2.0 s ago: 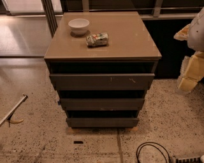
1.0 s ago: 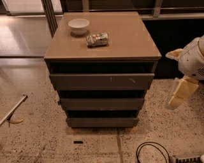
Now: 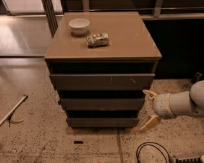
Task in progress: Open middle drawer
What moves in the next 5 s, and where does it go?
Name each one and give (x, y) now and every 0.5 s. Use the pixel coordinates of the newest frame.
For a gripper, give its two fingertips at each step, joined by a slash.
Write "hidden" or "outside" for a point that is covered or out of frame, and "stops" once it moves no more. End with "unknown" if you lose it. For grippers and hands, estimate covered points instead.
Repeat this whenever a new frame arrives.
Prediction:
dark gray middle drawer: (102, 99) (102, 99) (102, 99) (102, 99) (102, 99) (102, 99) (102, 99) (102, 100) (102, 102) stops
robot gripper: (143, 91)/(141, 131) (131, 95)/(128, 130) (122, 96)/(118, 127) (116, 96)/(113, 124) (115, 95)/(111, 122) (114, 94)/(109, 118) (113, 95)/(108, 113) (112, 99)/(109, 112) (111, 103)/(109, 110) (116, 101)/(111, 116) (120, 100)/(112, 123)

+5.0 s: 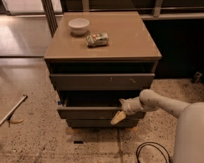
dark gray middle drawer: (102, 104) (102, 105) (102, 107) (102, 109) (102, 109) (102, 109) (102, 109) (102, 110) (102, 111) (102, 113) (102, 114)
robot gripper: (120, 100)/(112, 123) (118, 105)/(113, 122) (117, 111)/(115, 118) (116, 114)/(115, 120) (120, 111)/(116, 127) (123, 108)/(118, 134) (123, 110)/(119, 137) (125, 113)/(120, 137) (124, 117)/(121, 132) (124, 120)/(122, 130) (125, 121)/(123, 135)

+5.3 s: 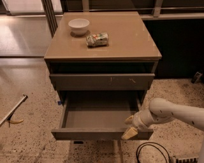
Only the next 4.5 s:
dark gray middle drawer: (102, 115) (102, 115) (102, 115) (102, 115) (102, 115) (102, 115) (102, 115) (102, 120) (102, 125) (102, 128)
robot gripper: (125, 122)/(123, 138) (127, 114)/(124, 140) (128, 108)/(123, 137) (126, 106)/(122, 130) (124, 110)/(121, 121) (121, 117)/(121, 121) (121, 123)/(121, 125) (124, 122)/(123, 133) (126, 120)/(124, 141) (128, 119)/(125, 147)

